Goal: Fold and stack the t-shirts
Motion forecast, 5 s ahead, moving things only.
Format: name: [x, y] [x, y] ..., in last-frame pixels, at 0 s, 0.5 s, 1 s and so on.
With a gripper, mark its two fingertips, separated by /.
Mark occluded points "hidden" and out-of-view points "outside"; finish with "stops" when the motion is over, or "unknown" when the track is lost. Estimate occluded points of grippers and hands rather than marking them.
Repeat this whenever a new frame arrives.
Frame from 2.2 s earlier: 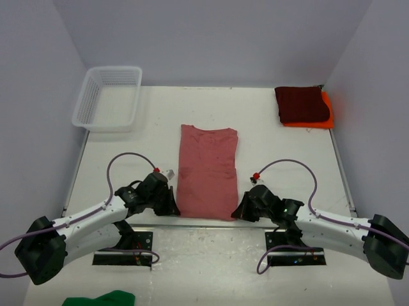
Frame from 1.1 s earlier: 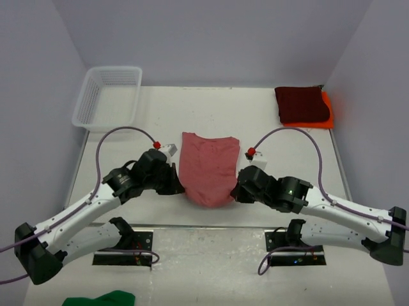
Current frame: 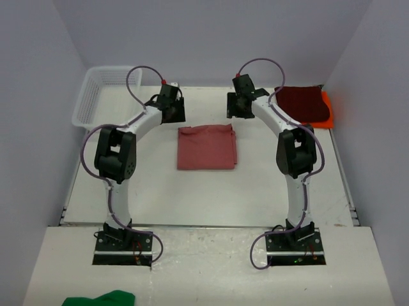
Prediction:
robot's left gripper: [174, 120]/[184, 120] [195, 118]/[195, 118] [212, 147]/[212, 147] [212, 162]/[212, 162] [212, 164]/[212, 164] [210, 145]/[210, 145] [197, 139]/[197, 139] [192, 135]/[192, 135] [186, 126]/[186, 126] [185, 117]/[185, 117] [210, 136]/[210, 136]
robot's right gripper: [231, 117]/[244, 118] [226, 116]/[226, 116] [221, 133]/[221, 133] [219, 135]/[219, 135] [227, 121]/[227, 121] [230, 127]/[230, 127] [222, 153]/[222, 153] [216, 166]/[216, 166] [217, 172]/[217, 172] [216, 157]/[217, 157] [229, 145]/[240, 146]

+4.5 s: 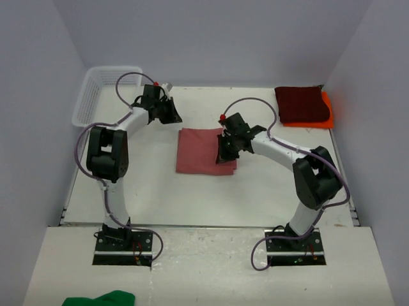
pink t-shirt: [206, 152] [206, 152] [206, 152] [206, 152] [206, 152] [205, 152] [205, 152] [207, 149] [224, 135] [249, 119] [272, 97]
robot's left gripper: [182, 121]/[182, 121] [209, 131]/[209, 131] [209, 145]/[209, 145] [206, 150]/[206, 150] [206, 151]/[206, 151] [206, 151]/[206, 151] [206, 152]/[206, 152] [205, 151]/[205, 151] [211, 154]/[211, 154] [203, 176]/[203, 176] [206, 180]/[206, 180]
robot's right gripper: [217, 162]/[217, 162] [225, 144]/[235, 145] [229, 146]/[240, 148] [228, 151]/[241, 155] [224, 150]/[237, 155] [213, 152]/[226, 156] [217, 155]/[220, 156] [221, 150]/[222, 150] [238, 132]/[239, 132] [263, 113]/[265, 113] [279, 89]/[280, 89]

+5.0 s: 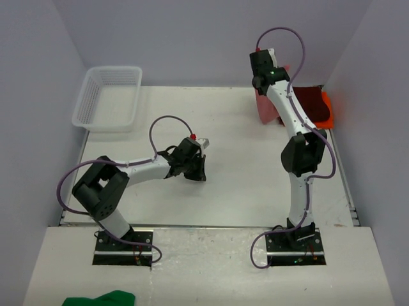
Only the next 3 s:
pink t-shirt: [271, 97] [279, 97] [286, 97] [295, 97] [300, 105] [305, 106] [307, 106]
robot's left gripper: [206, 179]/[206, 179] [206, 182]/[206, 182] [207, 182]/[207, 182] [208, 182]/[208, 182] [211, 183]/[211, 183] [215, 185]/[215, 185] [211, 186]/[211, 186]
robot's right gripper: [278, 91]/[279, 91] [289, 89]/[290, 89] [297, 89]/[298, 88] [305, 88]/[307, 88] [311, 98]/[313, 98] [319, 92]/[338, 89] [263, 70]/[288, 70]

